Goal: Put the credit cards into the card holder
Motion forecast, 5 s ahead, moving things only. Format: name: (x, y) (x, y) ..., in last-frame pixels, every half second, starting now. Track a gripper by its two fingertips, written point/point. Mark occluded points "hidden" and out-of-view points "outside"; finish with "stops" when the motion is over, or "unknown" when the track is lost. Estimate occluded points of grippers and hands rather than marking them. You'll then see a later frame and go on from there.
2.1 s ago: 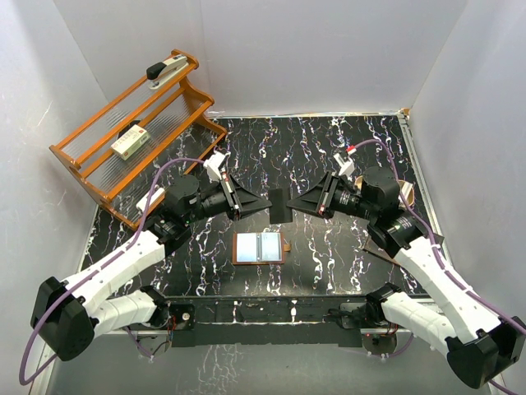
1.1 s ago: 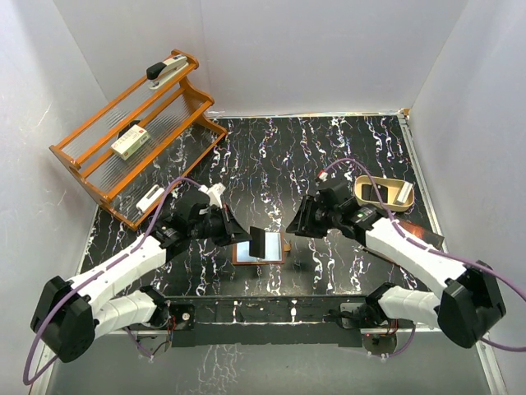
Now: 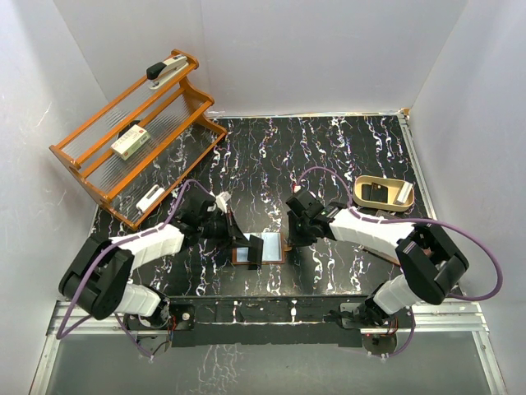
robot's right gripper: (289, 244)/(293, 244) (290, 246)/(293, 246) (290, 247)/(293, 247) (291, 247)/(294, 247) (291, 248)/(294, 248) (290, 249)/(293, 249) (288, 250)/(291, 250) (288, 251)/(292, 252) (277, 235)/(284, 236) (268, 251)/(272, 251) (268, 251)/(271, 252)

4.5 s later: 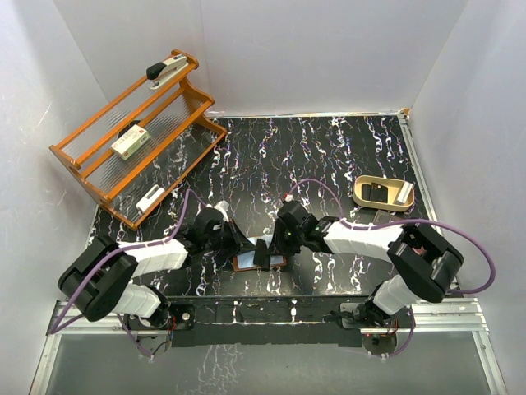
robot's right gripper: (268, 251)/(272, 252) (268, 251)/(272, 252) (277, 238)/(290, 239) (290, 250)/(293, 251) (291, 257)/(292, 257) (284, 253)/(289, 254) (276, 246)/(282, 246) (281, 252)/(283, 252) stops

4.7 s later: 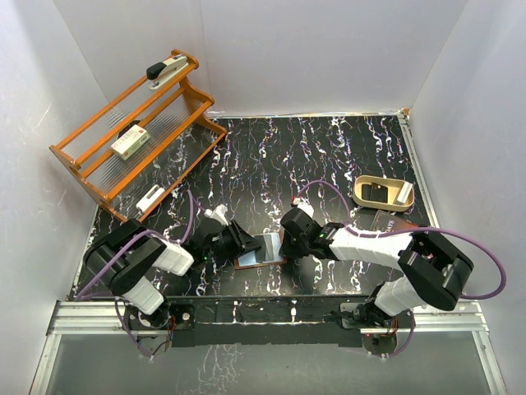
robot's left gripper: (257, 245)/(260, 242) (250, 246)/(256, 243) (261, 245)/(262, 244) (260, 247)/(265, 244) (249, 245)/(260, 240) (225, 242)/(249, 236) (219, 249)/(244, 248) (222, 247)/(246, 250) stops
robot's right gripper: (280, 252)/(282, 253) (280, 253)/(282, 253) (280, 254)/(282, 254) (282, 256)/(285, 256) (278, 235)/(290, 235) (335, 175)/(350, 177) (363, 177)/(378, 178) (368, 183)/(382, 185) (373, 191)/(378, 191) (381, 187)/(383, 187) (385, 183)/(395, 184)

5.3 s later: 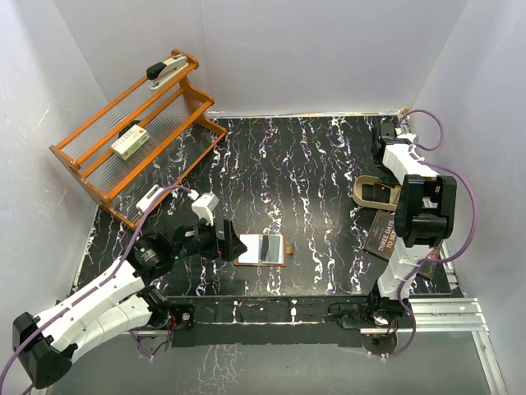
robot's left gripper: (223, 242)/(247, 247) (223, 242)/(247, 246) (224, 241)/(247, 246) (224, 241)/(247, 246) (224, 241)/(247, 246) (224, 241)/(247, 246) (224, 241)/(247, 246) (224, 242)/(247, 248) (223, 242)/(246, 247) (217, 249)/(242, 251) (226, 253)/(235, 253)
robot's right gripper: (396, 187)/(411, 189) (402, 191)/(412, 192) (407, 190)/(412, 191) (402, 190)/(412, 191) (404, 191)/(412, 192) (405, 193)/(411, 194) (409, 193)/(412, 193) (411, 187)/(413, 188) (410, 186)/(411, 186) (405, 165)/(407, 165) (332, 177)/(334, 177)

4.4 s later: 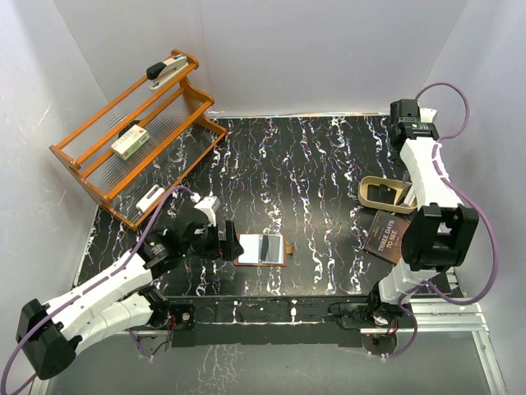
black credit card with chip: hidden hidden hidden (263, 237) (264, 245) (263, 247) (263, 247) (265, 247) (262, 246) (261, 245) (257, 247)
robot's left gripper: (217, 247)/(243, 250) (224, 253)/(237, 252) (234, 247)/(236, 246) (236, 250)/(237, 250) (237, 255)/(238, 254) stops
robot's right gripper: (409, 167)/(411, 168) (344, 171)/(346, 172) (279, 218)/(280, 218) (266, 231)/(268, 231) (269, 241)/(271, 241) (269, 242)/(271, 243) (270, 243)/(272, 244) (273, 243)/(274, 243) (269, 242)/(271, 242) (265, 240)/(267, 240) (259, 243)/(261, 243)

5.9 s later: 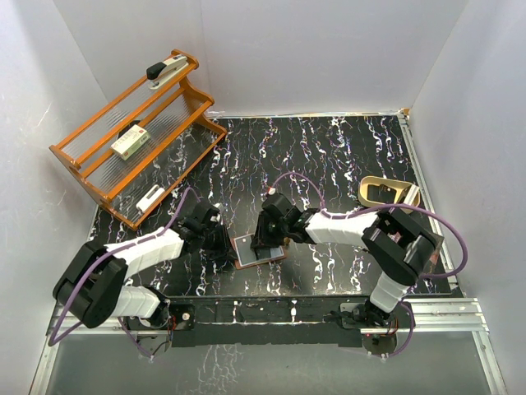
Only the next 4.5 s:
robot's left gripper: (236, 257)/(237, 257) (229, 251)/(239, 247) (225, 255)/(241, 249) (240, 250)/(248, 246) (239, 243)/(249, 238) (242, 244)/(246, 243) (243, 246)/(245, 246) (239, 251)/(240, 250) stops
robot's right gripper: (252, 245)/(257, 245) (267, 227)/(283, 225) (280, 234)/(297, 230) (286, 240)/(289, 239) (288, 244)/(291, 244) (272, 233)/(282, 233) (259, 241)/(274, 241) (258, 243)/(273, 241) (269, 241)/(279, 239) (260, 242)/(280, 239)

